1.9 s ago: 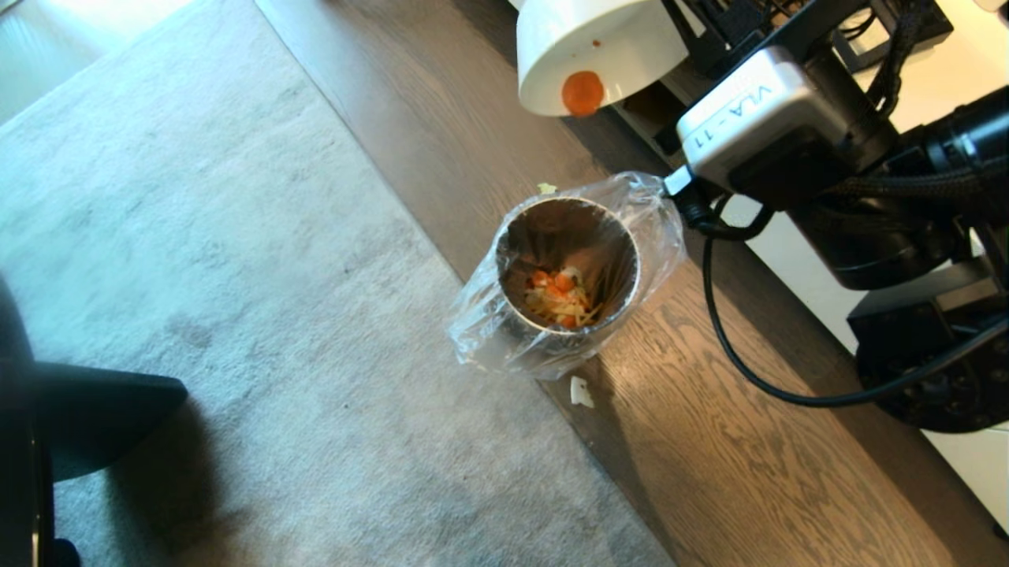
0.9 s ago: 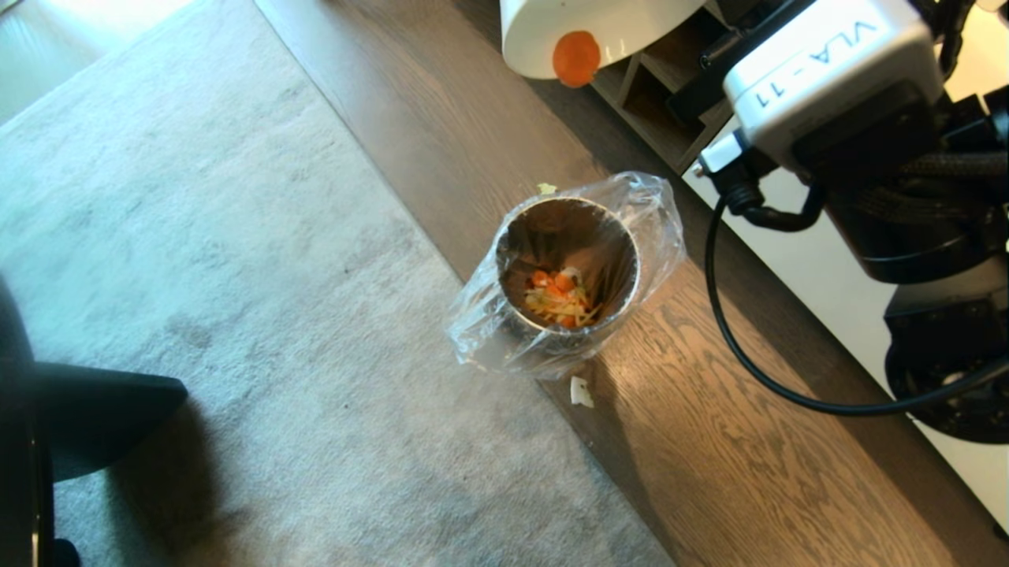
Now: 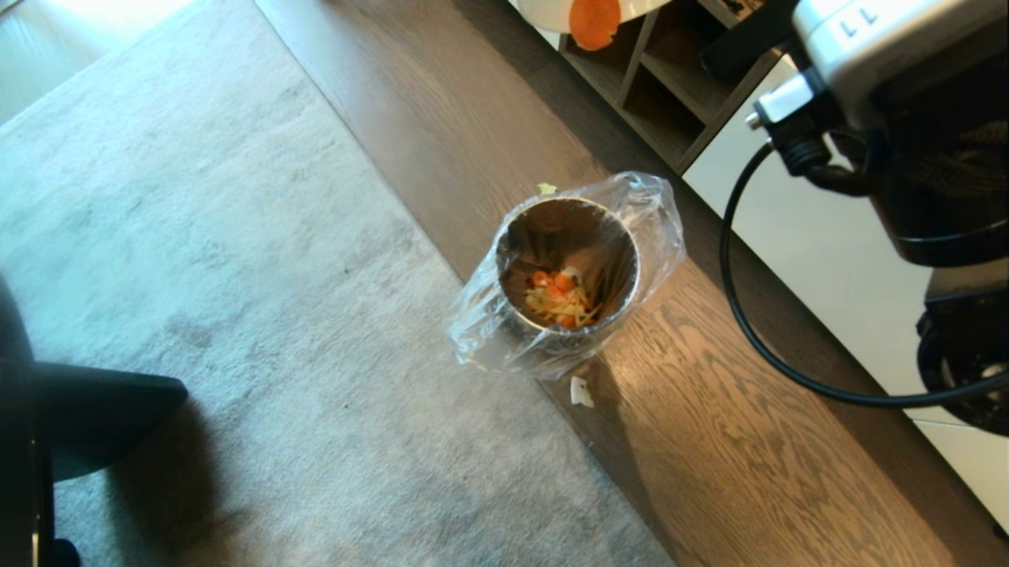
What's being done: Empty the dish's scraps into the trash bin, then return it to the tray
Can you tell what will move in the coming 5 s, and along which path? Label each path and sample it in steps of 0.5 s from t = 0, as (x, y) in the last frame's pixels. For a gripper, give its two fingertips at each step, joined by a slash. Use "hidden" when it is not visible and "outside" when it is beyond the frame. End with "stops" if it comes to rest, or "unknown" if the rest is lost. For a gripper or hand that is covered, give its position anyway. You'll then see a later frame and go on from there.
white bowl: (596, 0) hidden (609, 0) (661, 38) (685, 76) (708, 128) (756, 234) (805, 341) (865, 473) (910, 565) (919, 565)
orange carrot slice: (594, 19) (561, 290) stops
robot's right gripper: outside outside outside outside (748, 33)/(753, 30) (745, 81)/(750, 78) (754, 183)/(757, 180) (833, 298)/(836, 295) (898, 461)/(901, 459) outside/(954, 565) outside

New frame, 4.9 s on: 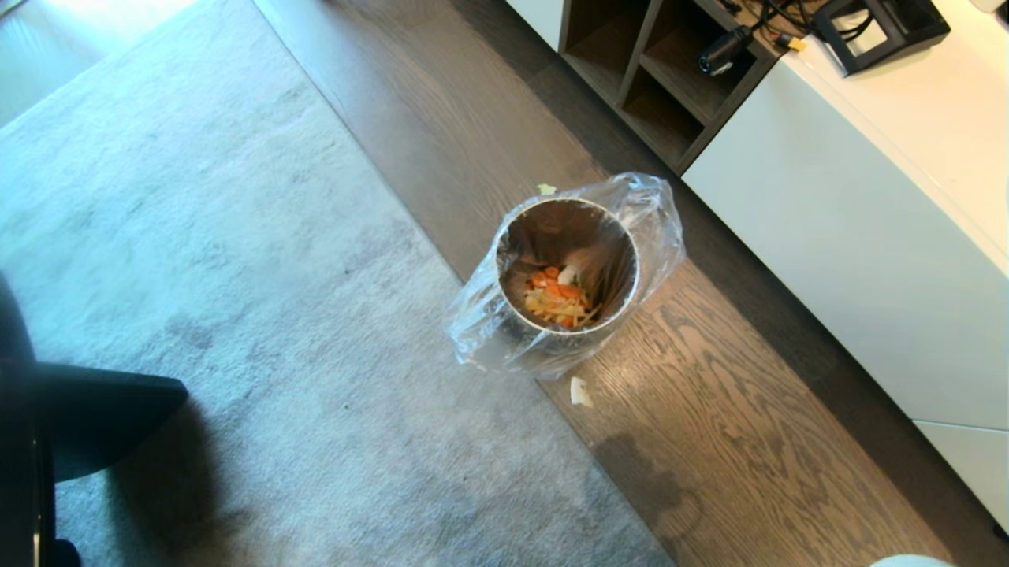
white bowl: (914, 565) (934, 565) (953, 565) (968, 565) stops
orange carrot slice: (561, 290) (561, 290) (561, 290) (561, 290) (561, 293) (559, 309) (557, 331) (555, 353) (552, 373) (548, 392) hidden

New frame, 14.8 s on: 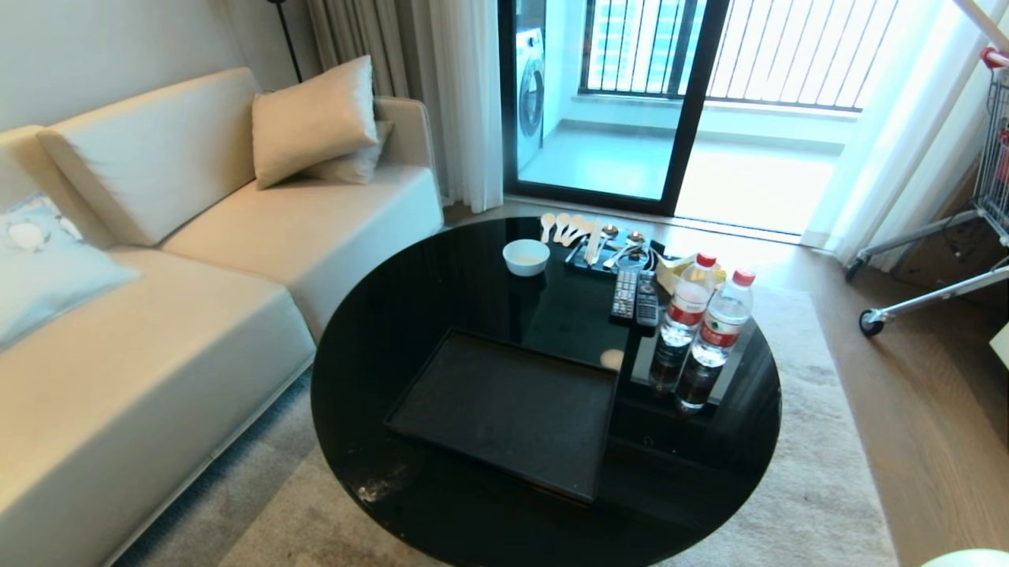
white bowl: (971, 565) (970, 554) (970, 543) (824, 386) (653, 292) (576, 332) (561, 373) (549, 397) (551, 405) (558, 405) (561, 407)
robot's right gripper: outside outside outside (882, 319)/(885, 317) (667, 260)/(669, 258) (613, 329)/(615, 329) (591, 381)/(594, 382) (578, 403)/(580, 403) (583, 409)/(585, 410) (591, 410)/(593, 411) (592, 413)/(595, 413)

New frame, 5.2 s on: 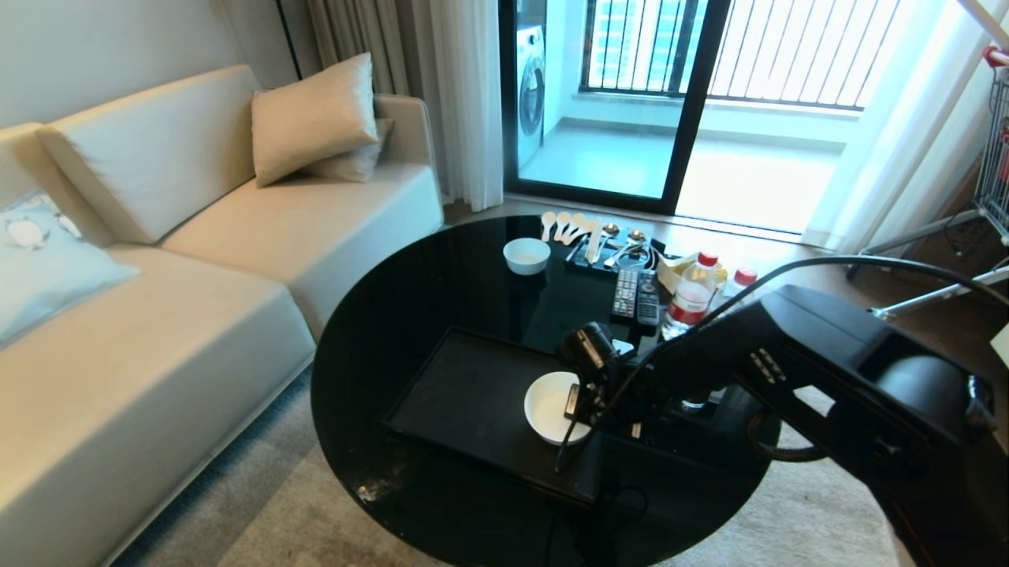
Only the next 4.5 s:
robot's right gripper: (594, 415)/(596, 416) (574, 393)/(605, 405) (573, 349)/(623, 364) (605, 323)/(671, 323) (719, 310)/(732, 308) (913, 314)/(915, 314) outside outside outside outside

